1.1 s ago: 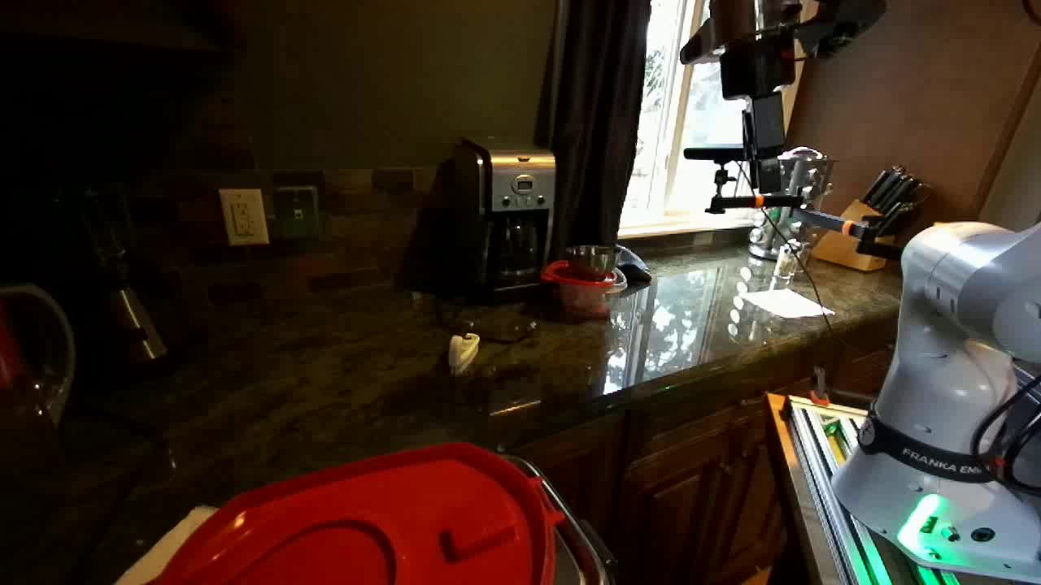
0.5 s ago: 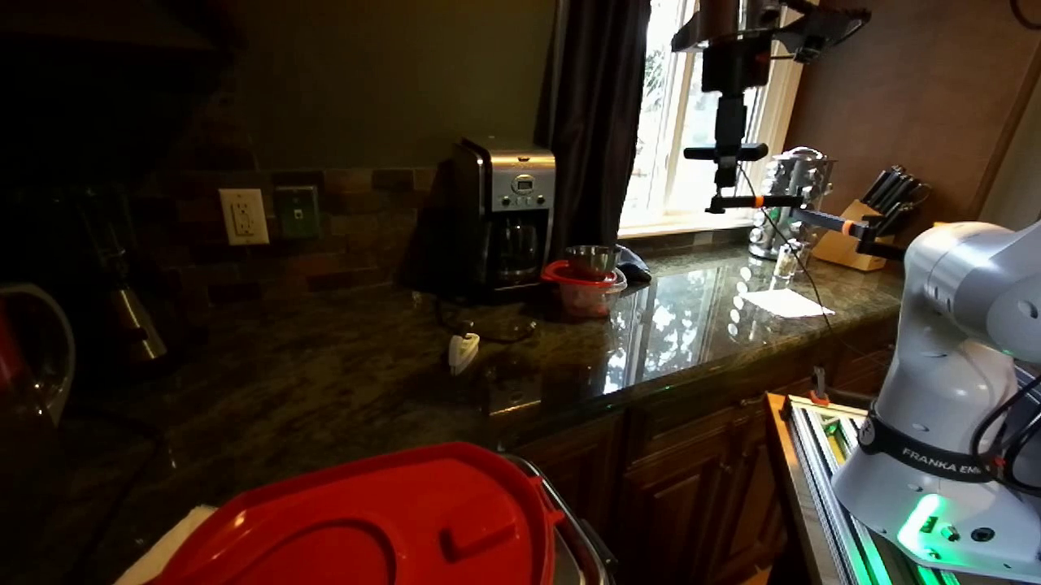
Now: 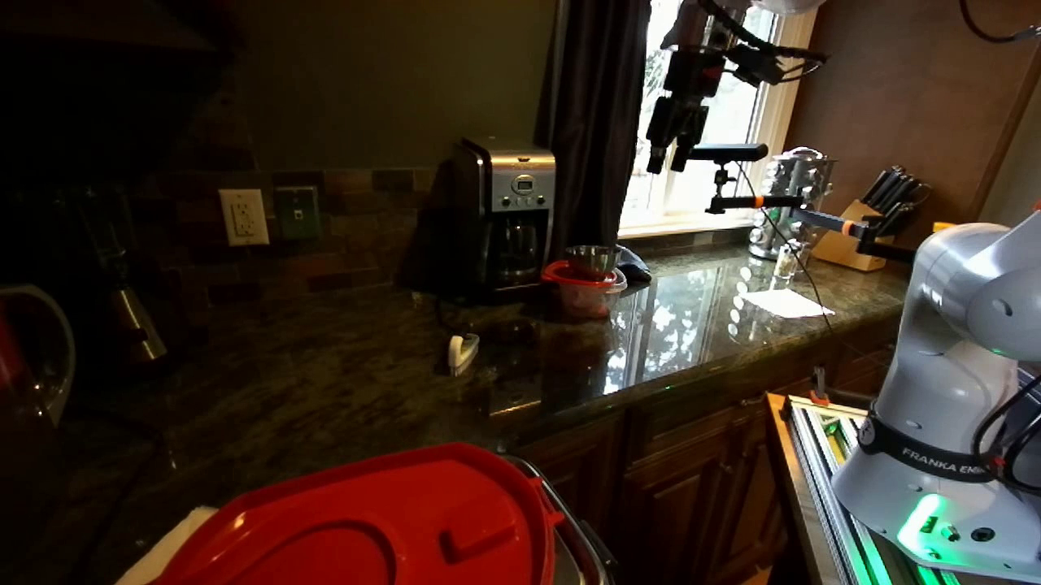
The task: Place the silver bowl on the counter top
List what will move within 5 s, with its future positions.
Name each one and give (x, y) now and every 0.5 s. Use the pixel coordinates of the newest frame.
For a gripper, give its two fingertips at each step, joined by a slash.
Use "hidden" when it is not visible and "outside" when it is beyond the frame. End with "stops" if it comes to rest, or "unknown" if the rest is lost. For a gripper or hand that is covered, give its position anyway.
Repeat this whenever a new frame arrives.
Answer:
silver bowl: (590, 260) (590, 260) (590, 260) (590, 260) (590, 260) (590, 260) (589, 258) (583, 263) (562, 284) (529, 291) (420, 323)
gripper: (676, 171)/(654, 174) (665, 172)/(640, 175) (629, 207)/(602, 214) (621, 237)/(594, 246) (612, 252)/(587, 264) (594, 270)/(583, 276) (585, 266)/(584, 267) (572, 267)/(570, 268) (562, 300)/(561, 302) (531, 298)/(531, 300) (428, 345)/(429, 348)

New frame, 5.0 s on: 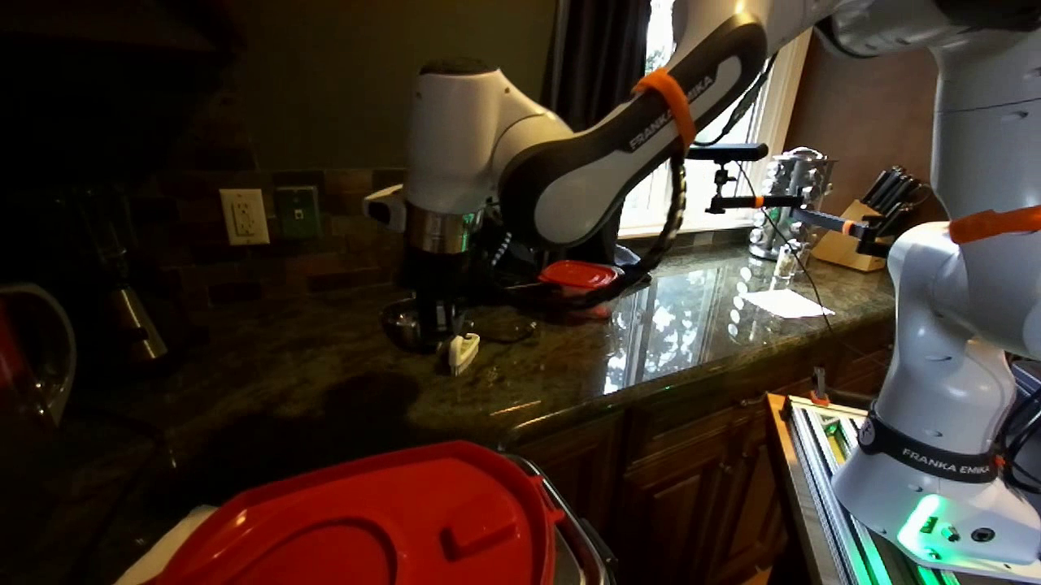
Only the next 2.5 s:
silver bowl: (420, 323) (405, 323) (398, 309) (393, 309) (388, 317) (383, 325)
gripper: (428, 345)/(429, 348) (413, 347)/(414, 349) (398, 326)/(398, 328) (394, 330)/(394, 332) (387, 340)/(387, 342) (377, 331)/(375, 346)

